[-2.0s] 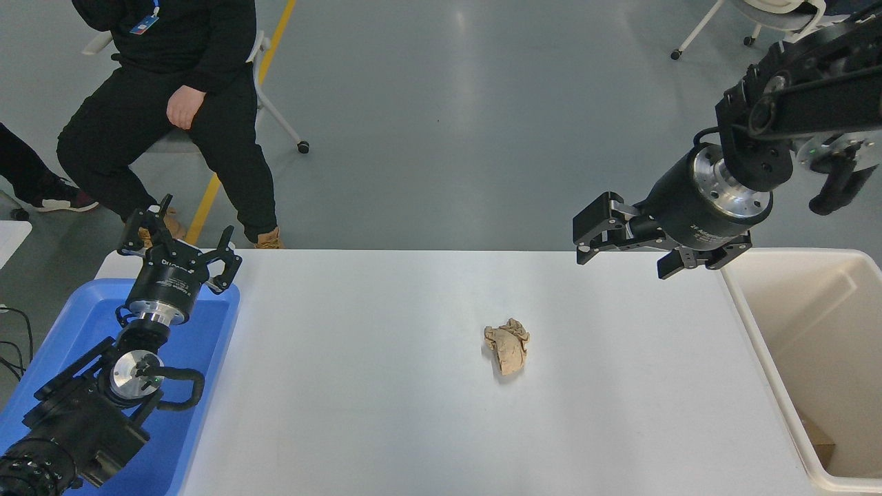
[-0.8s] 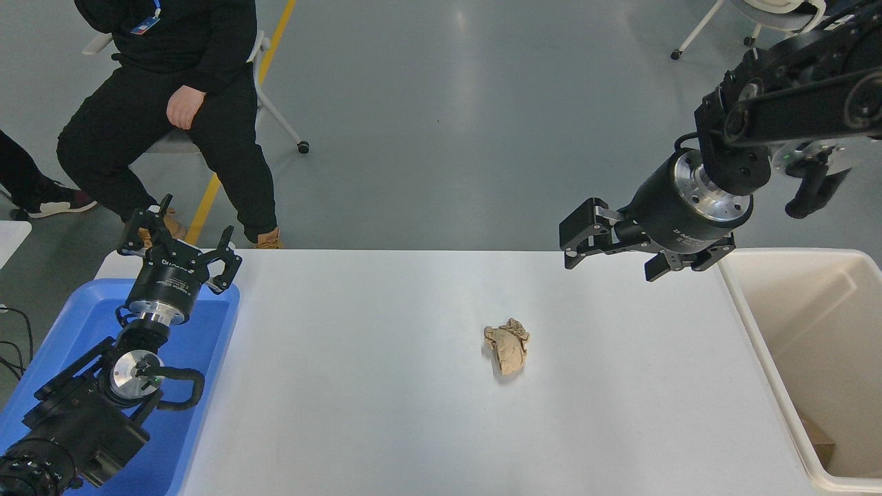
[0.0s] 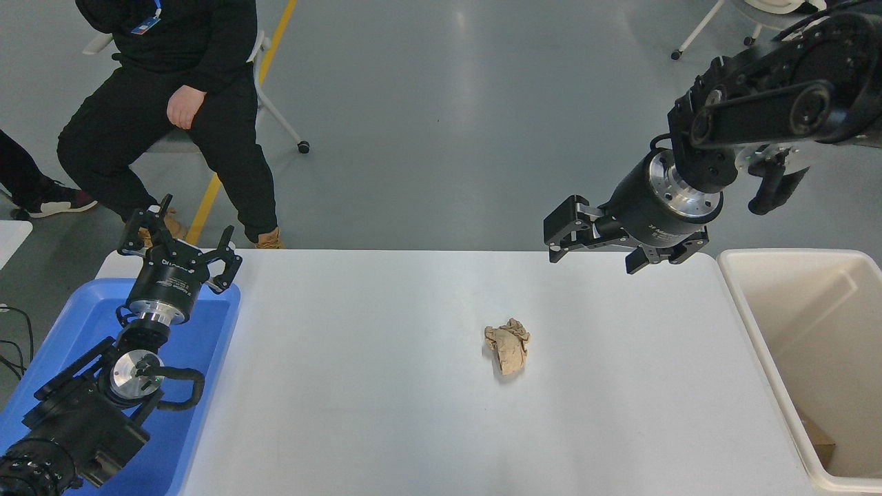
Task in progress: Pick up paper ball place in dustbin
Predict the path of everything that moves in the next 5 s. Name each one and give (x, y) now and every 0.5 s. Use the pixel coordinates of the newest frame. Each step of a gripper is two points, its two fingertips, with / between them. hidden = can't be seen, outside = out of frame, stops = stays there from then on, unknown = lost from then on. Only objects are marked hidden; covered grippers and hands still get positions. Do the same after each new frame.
crumpled brown paper ball: (507, 346) (507, 346) (507, 346) (507, 346) (507, 346) (507, 346) (507, 347) (512, 349) (498, 335) (501, 285) (536, 197)
robot's right gripper: (557, 253)/(626, 263) (527, 218)/(586, 228) (507, 268)/(555, 286) (505, 307)/(548, 330) (504, 323)/(545, 349) (501, 325)/(540, 353) (506, 335)/(539, 356) (520, 348)/(520, 348) (510, 335)/(510, 335) (512, 275)/(512, 275) (551, 179)/(551, 179)

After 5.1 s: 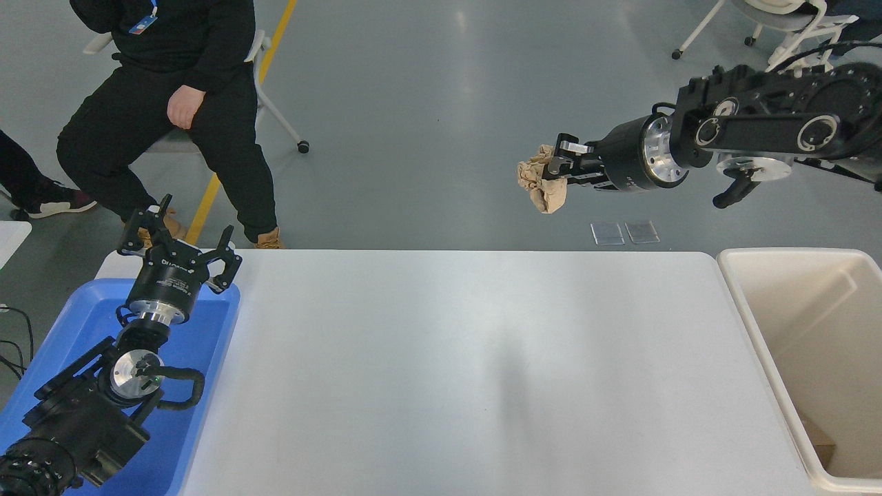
crumpled brown paper ball: (543, 179) (595, 146) (764, 154) (856, 222) hidden (871, 372) (846, 383) hidden hidden hidden hidden
robot's right gripper: (560, 165)/(560, 165) (624, 136)/(624, 136) (788, 148)/(788, 148) outside outside outside (865, 359)/outside (848, 336)/(870, 390) (782, 192)/(818, 235) (640, 175)/(689, 205) (623, 235)/(688, 254)

